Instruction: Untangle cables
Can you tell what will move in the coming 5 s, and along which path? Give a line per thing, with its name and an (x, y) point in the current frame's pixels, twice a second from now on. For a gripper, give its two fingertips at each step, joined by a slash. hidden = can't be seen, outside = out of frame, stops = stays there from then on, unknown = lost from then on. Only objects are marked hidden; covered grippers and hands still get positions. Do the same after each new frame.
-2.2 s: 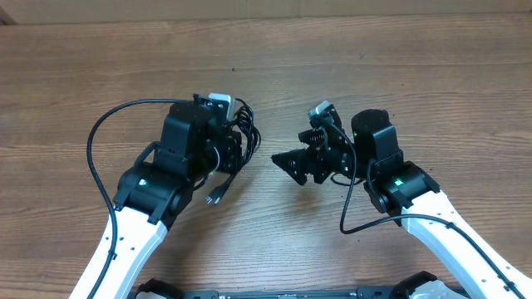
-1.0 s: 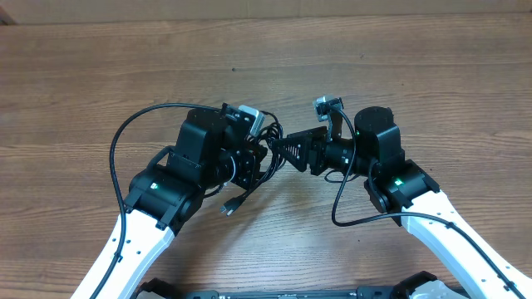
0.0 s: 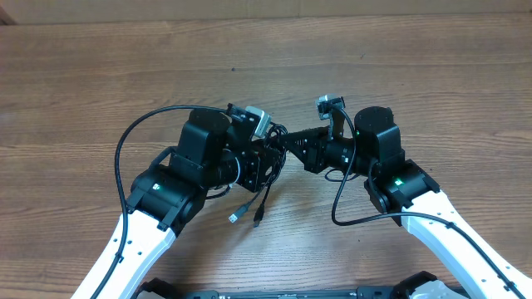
tangled black cable bundle: (269, 161) (264, 157) (266, 156) (262, 156) (257, 157) (261, 156) (266, 155) (271, 155) (274, 158) (276, 160) (272, 162)
robot's left gripper: (274, 153)/(275, 153) (255, 141)/(255, 141) (249, 143)/(249, 143) (248, 143)/(248, 143) (249, 140)/(249, 140) (258, 138)/(259, 138) (264, 140)/(264, 140) (271, 139)/(271, 139) (275, 141)/(275, 141) (259, 149)/(260, 149) (253, 154)/(253, 154)
robot's right gripper: (283, 140)/(283, 140) (283, 141)/(283, 141) (280, 140)/(280, 140) (280, 140)/(280, 140) (277, 142)/(281, 140) (278, 142)/(288, 137) (281, 138)/(293, 133) (283, 137)/(291, 133) (287, 135)/(287, 135) (287, 139)/(287, 138) (283, 137)/(283, 137)

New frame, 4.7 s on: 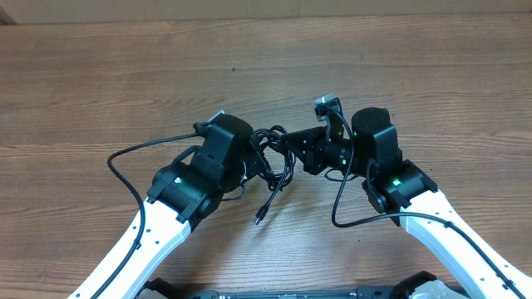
tangled black cable bundle: (275, 161) (270, 163) (257, 181) stops
robot's left gripper: (255, 153)/(255, 153) (249, 156)/(249, 156) (253, 147)/(253, 147) (235, 155)/(255, 146) (229, 165)/(250, 154) (236, 167)/(249, 161) (242, 172)/(242, 172) (241, 173)/(241, 173) (240, 172)/(240, 172) (240, 170)/(240, 170) (234, 165)/(234, 165)
robot's right gripper: (285, 139)/(285, 139) (282, 136)/(282, 136) (285, 138)/(285, 138) (292, 144)/(299, 142) (280, 149)/(294, 144) (275, 150)/(297, 141) stops

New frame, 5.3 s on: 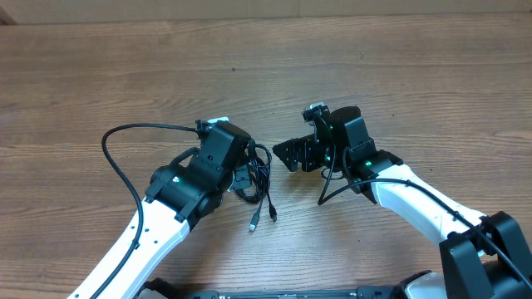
tangled black cable bundle: (257, 181) (257, 181) (257, 181) (254, 182) (255, 183) (259, 189) (267, 183) (275, 178) stops
robot's left gripper: (231, 164)/(231, 164) (232, 161)/(232, 161) (232, 160)/(232, 160) (232, 160)/(232, 160) (232, 161)/(232, 161) (232, 162)/(232, 162) (235, 160)/(236, 160) (249, 144)/(250, 144) (232, 151)/(256, 145) (206, 152)/(248, 141) (196, 154)/(237, 141)
robot's right gripper: (277, 151)/(302, 141) (271, 154)/(291, 145) (258, 167)/(272, 156) (257, 166)/(269, 156) (258, 165)/(267, 157) (261, 163)/(261, 162) (277, 142)/(277, 142) (276, 148)/(276, 148) (277, 152)/(278, 150) (282, 169)/(291, 169) (263, 177)/(288, 183)

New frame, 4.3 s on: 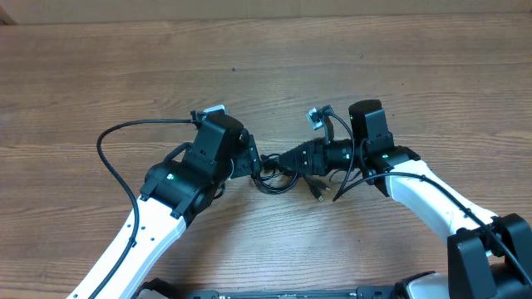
tangled black cable bundle: (280, 174) (278, 174) (276, 174) (276, 174) (275, 174) (272, 173) (281, 162) (293, 149) (301, 147) (300, 142) (299, 137)
robot's left gripper: (220, 154)/(253, 146) (199, 152)/(240, 139) (190, 154)/(230, 139) (191, 154)/(230, 139) (191, 154)/(230, 139) (191, 154)/(230, 139) (191, 154)/(230, 139) (192, 156)/(231, 141) (245, 156)/(279, 156) (259, 148)/(292, 152) (259, 148)/(290, 152)
robot's right gripper: (281, 160)/(285, 157) (264, 180)/(286, 181) (267, 170)/(287, 180) (261, 175)/(280, 187) (266, 175)/(273, 180) (266, 176)/(266, 176) (270, 160)/(270, 160) (287, 150)/(287, 150) (295, 147)/(295, 147) (293, 142)/(293, 142) (293, 141)/(293, 141)

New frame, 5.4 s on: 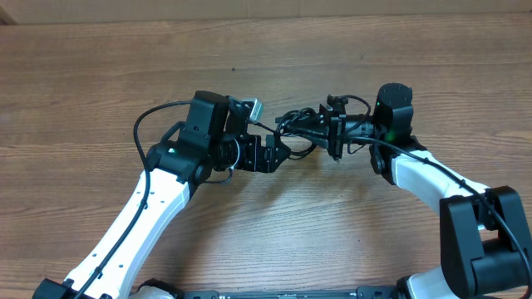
tangled black cable bundle: (298, 133) (295, 131) (288, 132) (288, 132) (285, 134) (275, 142) (269, 148) (264, 151) (262, 154) (265, 157) (267, 159)
robot's left gripper: (259, 148)/(289, 151) (259, 146)/(278, 148) (256, 146)/(279, 148) (271, 154)/(298, 163) (261, 145)/(286, 148) (270, 144)/(270, 144) (262, 166)/(262, 166) (249, 175)/(249, 175) (259, 155)/(259, 155) stops
robot's right gripper: (292, 130)/(292, 130) (290, 129)/(290, 129) (279, 134)/(279, 134) (279, 131)/(279, 132) (273, 135)/(273, 136) (272, 132)/(273, 137) (285, 135)/(287, 141) (282, 130)/(289, 132) (259, 140)/(261, 132) (258, 142)/(262, 128) (260, 147)/(264, 129)

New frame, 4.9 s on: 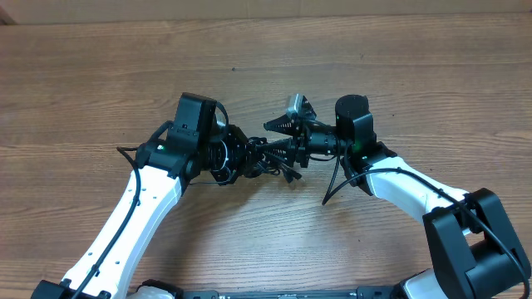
tangled black cable bundle: (265, 159) (274, 159) (278, 158) (283, 159) (281, 151) (264, 157) (226, 185) (237, 182) (242, 177) stops
robot's left gripper: (261, 156)/(261, 156) (270, 152)/(271, 152) (259, 157)/(259, 157) (254, 156)/(254, 156) (248, 161)/(248, 160) (244, 161)/(244, 161) (240, 169)/(240, 169) (238, 169)/(238, 169) (238, 169)/(238, 169) (238, 169)/(238, 169) (246, 159)/(246, 159)
robot's right gripper: (260, 147)/(264, 128) (261, 139)/(261, 139) (268, 137)/(268, 137) (283, 142)/(283, 142) (283, 128)/(283, 128) (285, 115)/(285, 115) (298, 124)/(300, 126) (287, 141)/(293, 140) (263, 175)/(273, 162) (266, 174)/(277, 159) (270, 164)/(270, 164)

